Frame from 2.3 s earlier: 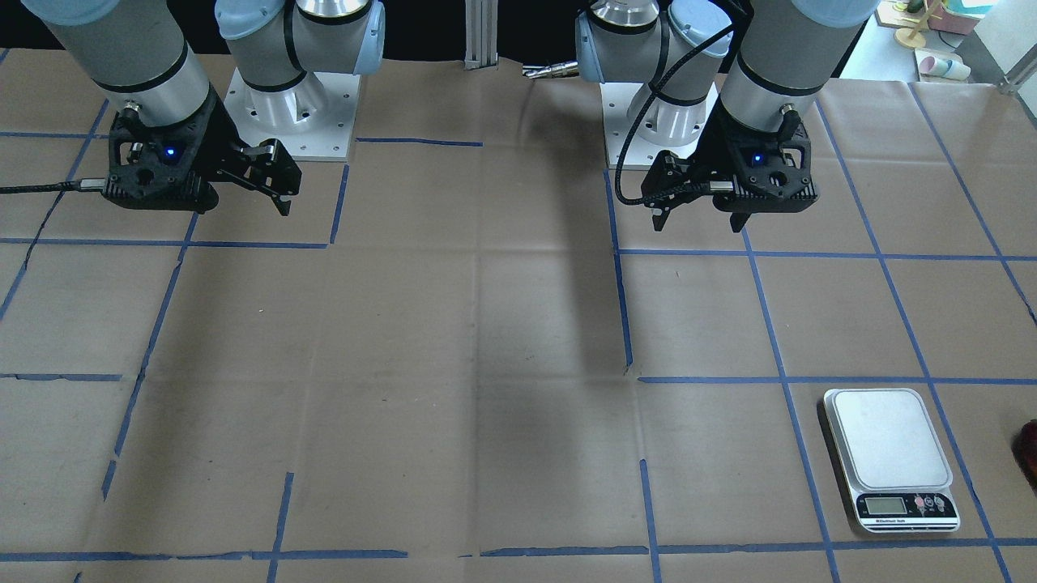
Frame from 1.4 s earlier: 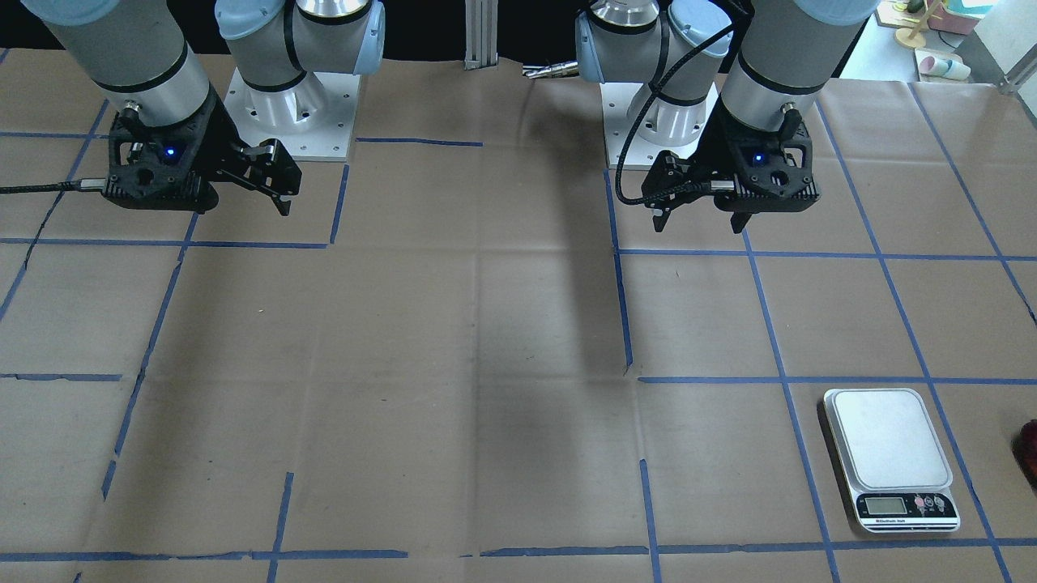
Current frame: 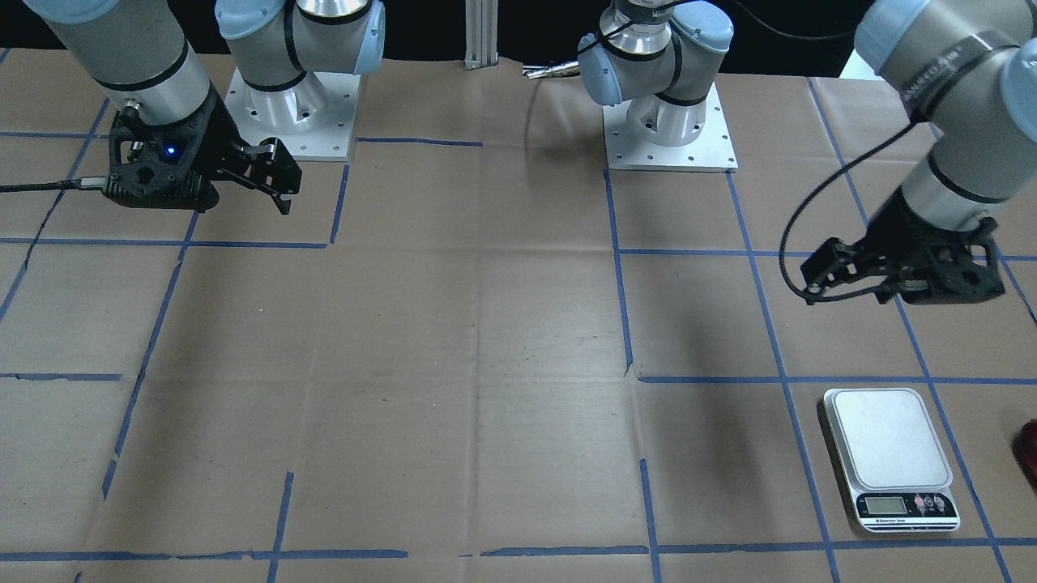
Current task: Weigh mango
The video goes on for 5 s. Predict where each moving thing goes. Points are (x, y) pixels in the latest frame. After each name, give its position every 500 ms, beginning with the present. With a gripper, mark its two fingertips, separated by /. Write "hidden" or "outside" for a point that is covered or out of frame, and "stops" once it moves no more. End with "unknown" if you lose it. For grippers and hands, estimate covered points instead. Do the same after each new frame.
red-yellow mango: (1035, 460) (1035, 460) (1035, 460) (1035, 460) (1033, 459) (1019, 457) (1005, 455) (976, 456) (947, 456) (922, 456) (919, 455)
robot's left gripper: (865, 294)/(799, 295) (1021, 367)/(959, 372) outside outside outside/(1020, 475) outside/(1013, 460) (1005, 457)/(971, 457) (920, 430)/(884, 430) (930, 454)/(892, 453) (924, 456)/(887, 455) (919, 453)/(882, 453)

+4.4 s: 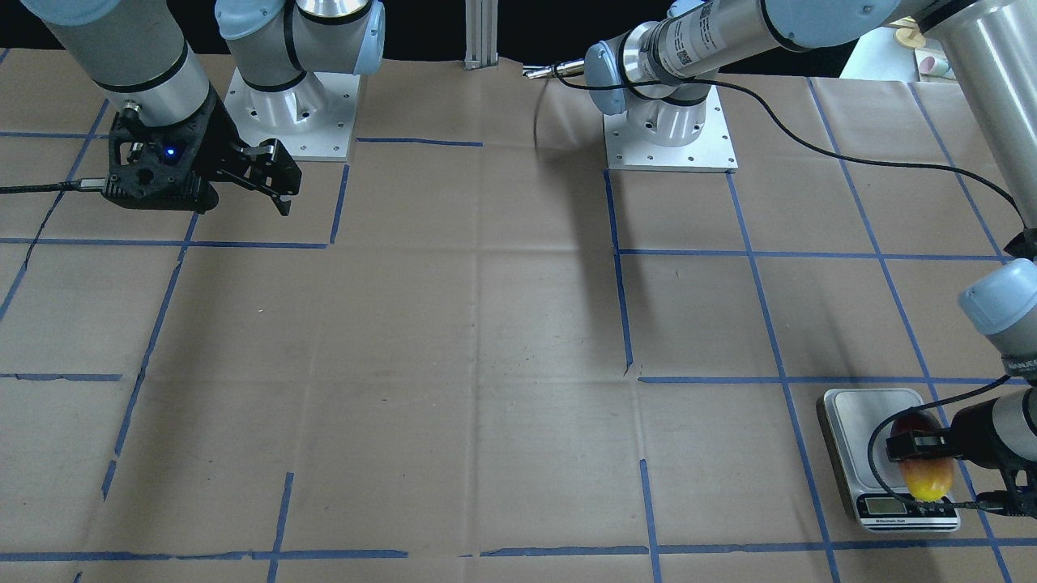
robot's left gripper: (926, 456)/(888, 456) (919, 453)/(882, 453) (921, 452)/(878, 452) (949, 439)/(890, 438) (982, 385)/(912, 387) (835, 328)/(760, 328) (747, 283)/(672, 276) (742, 262)/(669, 255) (736, 249)/(664, 243) (732, 232)/(662, 228) (731, 229)/(661, 227)

